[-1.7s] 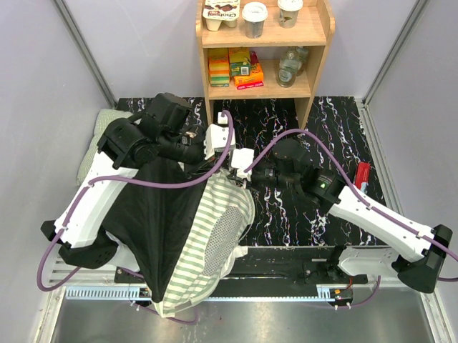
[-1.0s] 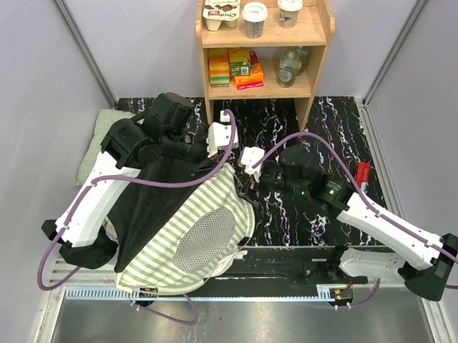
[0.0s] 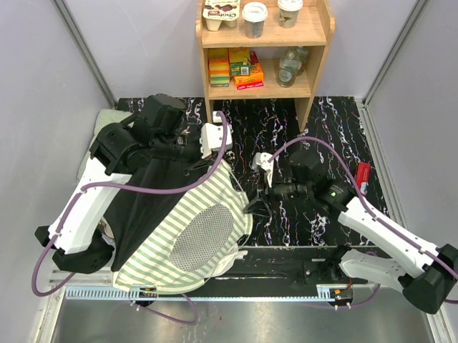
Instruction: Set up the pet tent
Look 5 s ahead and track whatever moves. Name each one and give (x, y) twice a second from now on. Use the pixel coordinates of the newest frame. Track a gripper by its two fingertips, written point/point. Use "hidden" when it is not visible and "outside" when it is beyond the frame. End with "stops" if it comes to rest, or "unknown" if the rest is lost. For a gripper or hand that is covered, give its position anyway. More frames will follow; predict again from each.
green-and-white striped pet tent: (177, 223) (179, 221) (181, 219) (189, 206) (207, 178) (235, 155) (244, 146) (224, 143) (225, 144) (218, 141) (218, 141)
robot's left gripper: (216, 162)/(216, 162) (214, 156)/(214, 156) (214, 136)/(217, 159) (212, 118)/(218, 147) (147, 78)/(172, 105) (124, 74)/(154, 93) (175, 116)/(187, 137) (184, 155)/(191, 178) (189, 170)/(189, 170) (185, 166)/(185, 166) (184, 168)/(184, 168)
robot's right gripper: (244, 210)/(245, 201) (238, 200)/(238, 200) (240, 198)/(240, 198) (247, 174)/(247, 174) (259, 134)/(259, 134) (273, 108)/(273, 108) (258, 119)/(258, 119) (222, 151)/(222, 151) (217, 160)/(217, 159) (211, 170)/(211, 142) (265, 83)/(288, 75)

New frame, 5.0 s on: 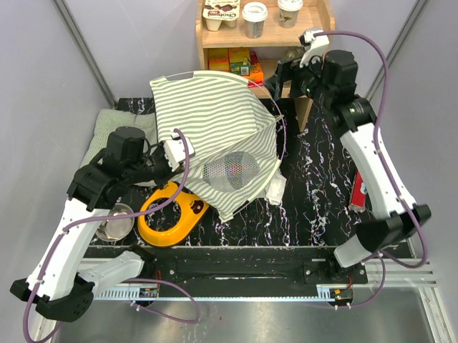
green-and-white striped pet tent: (218, 141) (217, 141) (217, 140) (230, 146) (259, 158) (293, 180) (294, 182) (297, 187) (297, 187) (299, 189) (294, 177)
long red box: (360, 186) (360, 186) (360, 186) (360, 186) (360, 186) hidden (361, 186) (361, 186) (364, 187) (379, 193) (380, 194)
robot's left gripper: (184, 168)/(184, 168) (183, 169)/(183, 169) (183, 167)/(184, 170) (171, 147)/(185, 173) (169, 137)/(185, 163) (183, 132)/(198, 156) (187, 134)/(202, 157) (182, 134)/(198, 155) (174, 135)/(191, 155) stops
robot's right gripper: (264, 83)/(288, 74) (270, 103)/(277, 102) (271, 104)/(271, 104) (279, 101)/(279, 101) (306, 101)/(306, 101) (302, 119)/(303, 119) (294, 121)/(322, 113) (252, 149)/(260, 121) (258, 159)/(261, 139) (269, 150)/(270, 148) (271, 118)/(271, 117)

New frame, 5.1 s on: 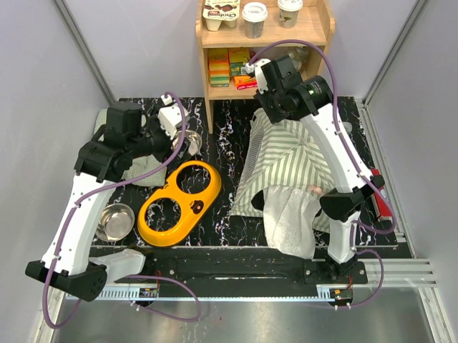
robot's left gripper: (173, 135)/(190, 155) (176, 135)/(192, 155) (157, 142)/(178, 157) (192, 152)/(205, 172) (243, 187)/(248, 210) (246, 188)/(247, 191) (237, 181)/(237, 182) (235, 175)/(235, 176) (236, 171)/(236, 171) (234, 172)/(235, 174) (212, 144)/(222, 165)
robot's right gripper: (272, 116)/(272, 116) (270, 112)/(270, 112) (255, 120)/(279, 111) (266, 115)/(293, 99) (272, 198)/(275, 191) (276, 220)/(276, 216) (274, 180)/(274, 180) (280, 165)/(280, 164) (260, 205)/(259, 186) (256, 222)/(250, 202) (238, 227)/(233, 205)

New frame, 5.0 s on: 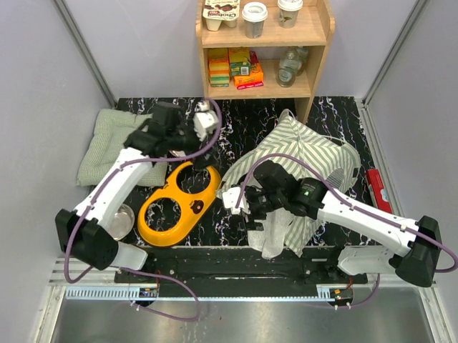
green-and-white striped pet tent: (293, 180) (293, 180) (293, 180) (293, 180) (293, 180) (293, 180) (293, 180) (293, 180) (298, 182) (302, 184) (302, 184)
green checkered cushion: (127, 147) (127, 147) (127, 147) (130, 132) (130, 91) (169, 141) (184, 139) (188, 161) (202, 156) (222, 127) (234, 103)
robot's left gripper: (207, 141)/(218, 162) (148, 142)/(168, 152) (147, 163)/(155, 166) (134, 140)/(134, 140) (123, 104)/(123, 104) (148, 146)/(148, 146) (155, 156)/(155, 156) (164, 163)/(164, 163) (122, 113)/(151, 129) (110, 109)/(139, 117) (164, 111)/(180, 129)
robot's right gripper: (238, 228)/(233, 205) (231, 227)/(228, 199) (235, 228)/(232, 199) (225, 214)/(228, 186) (189, 170)/(203, 145) (192, 153)/(203, 120) (195, 166)/(190, 130) (179, 163)/(174, 150) (194, 142)/(194, 142) (218, 104)/(219, 104) (238, 84)/(238, 84)

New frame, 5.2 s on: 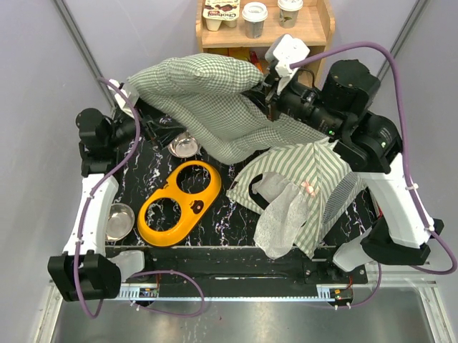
green checkered cushion: (223, 107) (223, 103) (223, 100) (214, 119) (200, 167) (202, 186) (204, 195) (204, 199) (200, 201) (209, 208) (256, 168)
robot's left gripper: (172, 108)/(185, 126) (183, 106)/(187, 129) (187, 114)/(187, 116) (185, 122)/(185, 122) (182, 163)/(182, 163) (182, 187)/(182, 187) (183, 184)/(183, 184) (184, 180)/(184, 180) (175, 166)/(181, 164) (137, 116)/(159, 125) (170, 111)/(187, 123)
robot's right gripper: (241, 84)/(241, 84) (252, 81)/(252, 81) (246, 79)/(246, 79) (213, 73)/(213, 73) (183, 148)/(183, 148) (182, 182)/(187, 178) (176, 192)/(185, 182) (178, 197)/(188, 183) (185, 192)/(185, 192) (196, 211)/(196, 211) (245, 167)/(245, 167)

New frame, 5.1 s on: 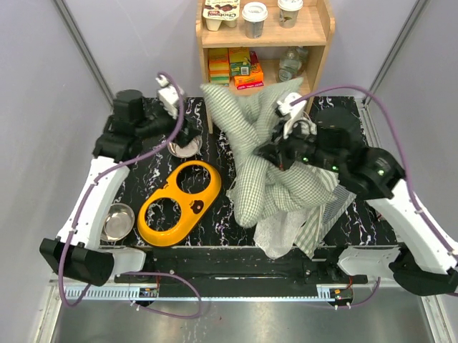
green-and-white striped pet tent: (302, 184) (302, 184) (292, 183) (251, 165) (210, 135) (180, 139) (174, 144) (175, 149) stops
green checkered cushion: (272, 152) (320, 126) (331, 120) (315, 120) (305, 115) (265, 130) (229, 175) (208, 205) (207, 193) (206, 188) (209, 186)
robot's left gripper: (186, 115)/(202, 131) (253, 148)/(258, 171) (257, 164)/(257, 164) (223, 152)/(223, 152) (188, 132)/(188, 132) (133, 125)/(133, 125) (131, 143)/(131, 143) (149, 151)/(149, 151) (156, 157)/(156, 157) stops
robot's right gripper: (256, 149)/(256, 149) (318, 112)/(318, 112) (323, 114)/(323, 114) (302, 116)/(302, 116) (292, 116)/(292, 116) (269, 123)/(269, 123) (213, 172)/(213, 172) (197, 204)/(197, 204) (209, 184)/(209, 184) (198, 177)/(198, 177) (210, 169)/(210, 169)

